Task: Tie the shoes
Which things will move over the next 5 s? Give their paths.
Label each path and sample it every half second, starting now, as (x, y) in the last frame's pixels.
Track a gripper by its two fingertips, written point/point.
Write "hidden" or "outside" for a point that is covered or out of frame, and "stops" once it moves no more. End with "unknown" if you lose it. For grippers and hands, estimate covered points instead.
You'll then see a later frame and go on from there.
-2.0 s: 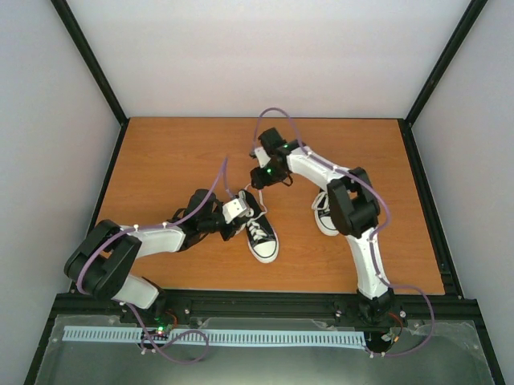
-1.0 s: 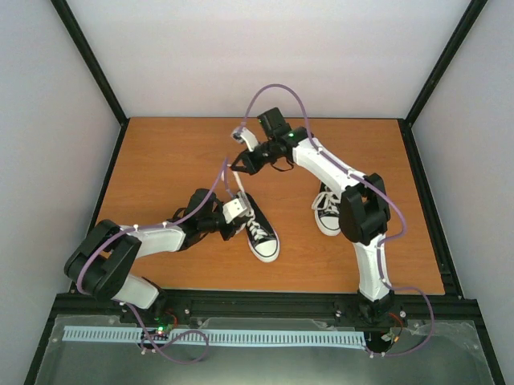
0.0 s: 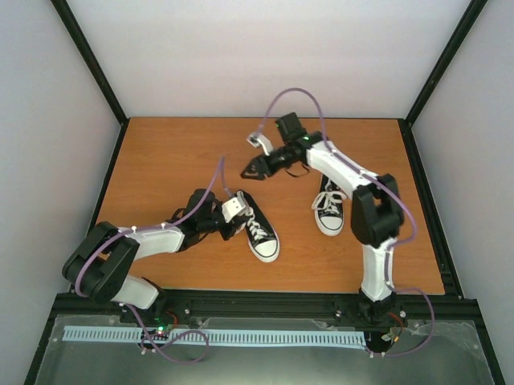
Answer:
robot's left gripper: (249, 218)/(249, 218) (249, 218)/(249, 218) (249, 218)/(249, 218) (249, 217)/(249, 219) (237, 210)/(240, 233) (204, 200)/(216, 218) (209, 214)/(209, 215) (228, 230)/(228, 231) (255, 239)/(255, 239) (279, 231)/(279, 232) (282, 230)/(283, 242)
robot's right gripper: (240, 177)/(247, 173) (248, 209)/(253, 202) (247, 215)/(250, 210) (248, 213)/(248, 213) (248, 213)/(248, 212) (248, 212)/(248, 212) (249, 214)/(249, 214) (249, 214)/(249, 214) (249, 215)/(249, 214) (249, 212)/(250, 212) (253, 209)/(253, 209)

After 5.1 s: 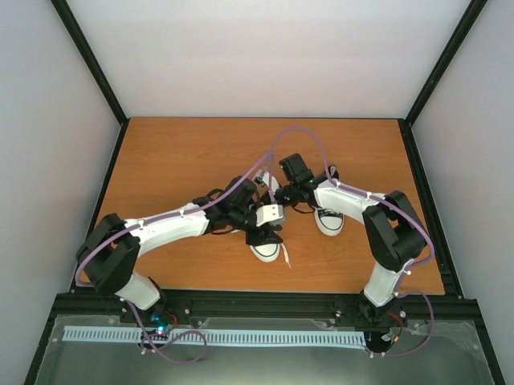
robot's left gripper: (282, 230)/(282, 242) (249, 213)/(252, 227) (240, 206)/(247, 228) (246, 206)/(249, 221) (250, 213)/(250, 217) (250, 214)/(251, 214) (251, 212)/(251, 213) (251, 212)/(251, 213) (251, 214)/(251, 214) (250, 206)/(252, 219) (250, 205)/(248, 226)
robot's right gripper: (252, 210)/(252, 210) (249, 214)/(249, 213) (248, 212)/(248, 212) (247, 212)/(247, 212) (246, 212)/(251, 207) (260, 202)/(266, 197) (256, 212)/(260, 210) (255, 214)/(255, 213) stops

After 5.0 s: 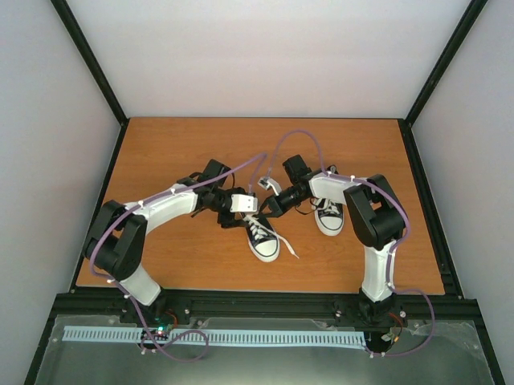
robot's left gripper: (250, 205)/(248, 226) (252, 207)/(252, 220) stops
robot's right gripper: (256, 216)/(257, 216) (257, 215)/(257, 215) (258, 215)/(258, 215) (261, 208)/(265, 205) (257, 206)/(258, 206) (254, 211)/(255, 211) (254, 210)/(256, 209) (253, 213)/(255, 212) (253, 212)/(253, 212) (254, 211)/(254, 211) (255, 208)/(255, 208)

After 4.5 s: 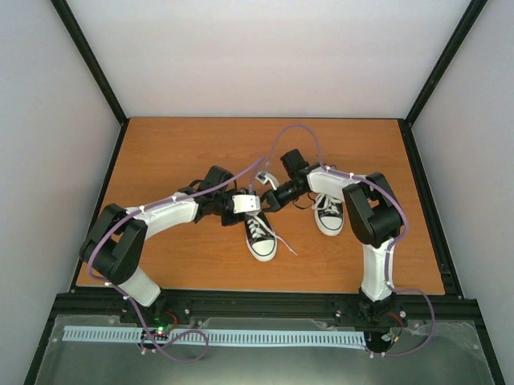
robot's left gripper: (250, 207)/(251, 218) (252, 203)/(254, 217) (257, 208)/(257, 210) (253, 202)/(253, 219) (252, 207)/(250, 218) (251, 210)/(251, 210) stops

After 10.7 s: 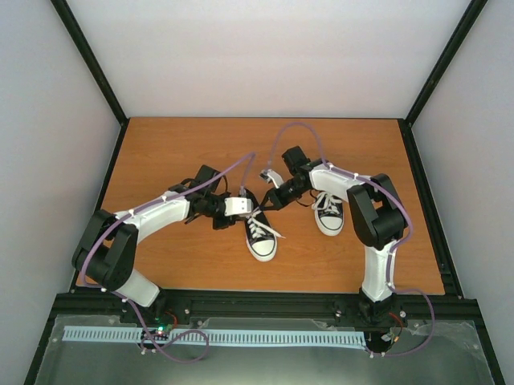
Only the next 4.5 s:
robot's left gripper: (244, 219)/(244, 219) (240, 223)/(240, 223) (237, 229)/(237, 230) (234, 233)/(233, 234) (233, 228)/(231, 241) (241, 222)/(241, 241) (240, 221)/(242, 239) (240, 222)/(243, 245) (242, 216)/(246, 238) (240, 217)/(245, 236)
robot's right gripper: (261, 209)/(261, 209) (269, 214)/(269, 214) (272, 215)/(272, 215) (274, 215)/(276, 214) (253, 206)/(260, 203) (247, 210)/(254, 208) (249, 214)/(254, 212) (251, 222)/(255, 220) (252, 223)/(257, 221) (266, 219)/(273, 216)

